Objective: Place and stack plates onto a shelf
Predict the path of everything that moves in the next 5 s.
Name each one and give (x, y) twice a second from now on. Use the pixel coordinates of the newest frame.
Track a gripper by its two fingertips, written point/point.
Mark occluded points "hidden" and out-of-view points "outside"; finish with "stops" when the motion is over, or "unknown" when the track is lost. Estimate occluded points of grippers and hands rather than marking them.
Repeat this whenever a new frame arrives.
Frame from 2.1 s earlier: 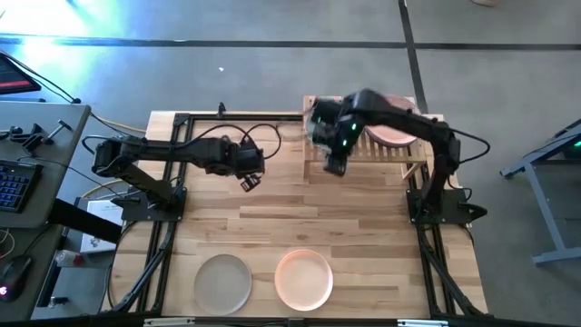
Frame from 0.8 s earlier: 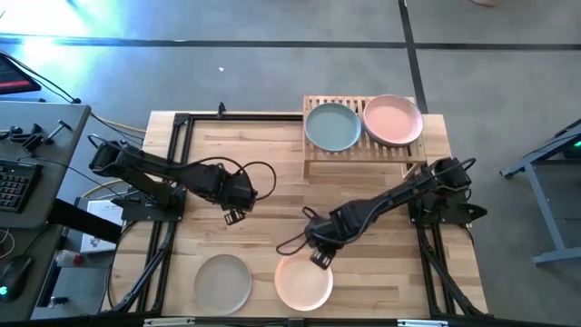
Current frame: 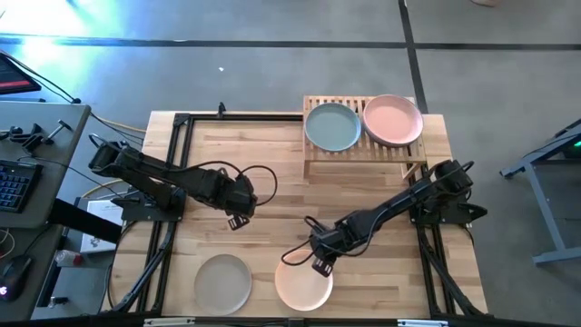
peach plate: (304, 280) (304, 280) (308, 283) (313, 271) (314, 242) (317, 185) (325, 120) (341, 62) (351, 55) (339, 69) (333, 105)
robot's left gripper: (236, 198)/(238, 202) (237, 198)/(239, 202) (240, 199)/(242, 203) (240, 199)/(242, 203) (240, 199)/(242, 203) (246, 194)/(247, 199) (247, 177)/(249, 181) (248, 165)/(250, 169) (245, 158)/(248, 162) (244, 155)/(247, 158) (243, 154)/(246, 157)
robot's right gripper: (321, 259)/(323, 254) (319, 261)/(321, 257) (322, 260)/(322, 260) (326, 253)/(326, 253) (332, 222)/(332, 222) (341, 174)/(341, 174) (348, 116)/(348, 116) (369, 59)/(369, 59) (376, 47)/(376, 47) (362, 56)/(362, 56) (352, 90)/(352, 90)

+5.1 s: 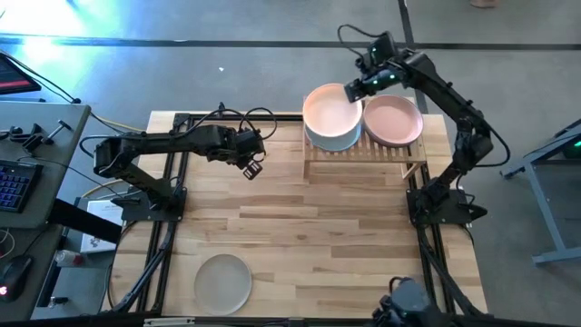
peach plate: (332, 110) (333, 118) (335, 115) (339, 111) (341, 107) (334, 109) (332, 116) (333, 119) (333, 122) stops
robot's left gripper: (243, 154)/(246, 157) (243, 154)/(246, 157) (243, 154)/(246, 157) (243, 154)/(246, 157) (244, 154)/(247, 157) (244, 154)/(247, 157) (244, 154)/(247, 157) (244, 154)/(247, 157) (244, 154)/(247, 157) (244, 154)/(247, 158) (242, 172)/(245, 175)
robot's right gripper: (349, 92)/(349, 92) (348, 100)/(348, 100) (351, 97)/(351, 97) (364, 88)/(364, 88) (364, 91)/(364, 91) (355, 94)/(355, 94) (352, 101)/(352, 101) (354, 103)/(354, 103) (354, 106)/(354, 106) (353, 104)/(355, 103) (345, 112)/(347, 111)

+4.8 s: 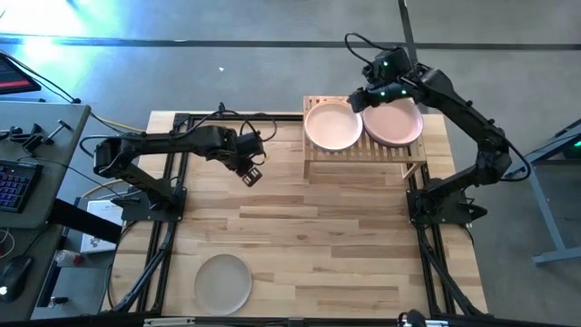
robot's left gripper: (244, 165)/(247, 168) (236, 192)/(238, 195) (230, 213)/(232, 217) (223, 241)/(223, 246) (223, 254)/(223, 260) (222, 254)/(222, 259) (220, 256)/(220, 261) (222, 258)/(223, 263) (225, 259)/(226, 264) (226, 256)/(227, 261) (219, 250)/(221, 254)
robot's right gripper: (348, 100)/(350, 99) (340, 138)/(342, 136) (331, 162)/(333, 160) (330, 181)/(333, 179) (332, 192)/(334, 190) stops

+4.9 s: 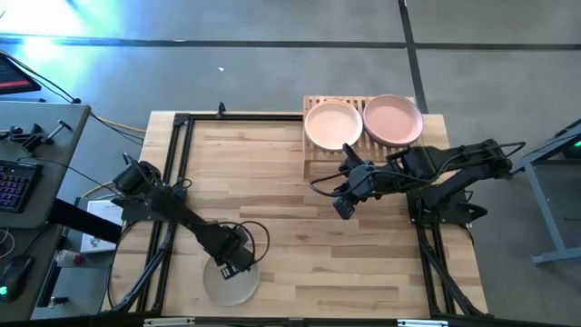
gray plate: (231, 277) (231, 276) (231, 276) (231, 276) (231, 276) (237, 263) (252, 229) (266, 196) (276, 161) (278, 123) (285, 104)
robot's left gripper: (220, 252)/(222, 257) (225, 243)/(227, 247) (226, 242)/(228, 246) (230, 241)/(231, 246) (230, 245)/(231, 249) (231, 245)/(231, 246) (238, 222)/(238, 222) (243, 180)/(243, 180) (252, 144)/(252, 144) (251, 109)/(251, 109) (254, 92)/(254, 92)
robot's right gripper: (332, 194)/(335, 192) (334, 195)/(336, 193) (334, 197)/(336, 194) (334, 196)/(336, 194) (333, 196)/(335, 193) (333, 195)/(335, 193) (333, 195)/(335, 193) (331, 173)/(335, 169) (322, 135)/(328, 130) (311, 108)/(316, 99) (311, 107)/(316, 99)

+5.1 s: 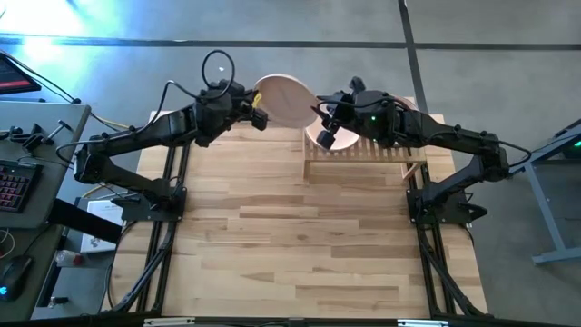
gray plate: (287, 101) (289, 103) (292, 106) (296, 110) (305, 113) (319, 104) (328, 103) (332, 114) (333, 120) (333, 123) (332, 126)
robot's left gripper: (256, 91)/(256, 91) (260, 93)/(260, 93) (261, 94)/(261, 94) (266, 98)/(270, 101) (259, 91)/(263, 95) (253, 95)/(258, 99) (252, 102)/(257, 106) stops
robot's right gripper: (312, 106)/(317, 98) (316, 101)/(319, 97) (320, 97)/(320, 97) (322, 101)/(322, 101) (330, 97)/(330, 97) (341, 83)/(342, 83) (356, 87)/(356, 87) (349, 98)/(349, 98) (354, 102)/(354, 102) (348, 107)/(348, 107) (348, 107)/(351, 106)

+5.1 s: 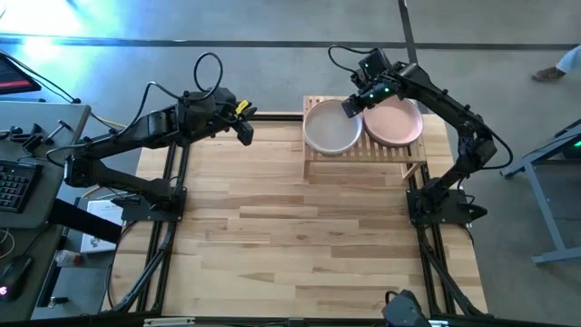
robot's left gripper: (252, 104)/(256, 108) (252, 104)/(256, 108) (251, 104)/(256, 108) (251, 104)/(255, 108) (251, 104)/(256, 108) (251, 104)/(256, 108) (251, 104)/(256, 108) (252, 104)/(256, 108) (252, 104)/(256, 108) (247, 112)/(251, 116) (241, 130)/(245, 133)
robot's right gripper: (347, 108)/(351, 105) (356, 117)/(361, 115) (355, 137)/(361, 133) (355, 136)/(360, 132) (353, 137)/(359, 133) (352, 139)/(357, 135) (338, 124)/(343, 121) (331, 122)/(336, 119) (336, 128)/(341, 124) (328, 123)/(333, 119) (334, 124)/(337, 117)

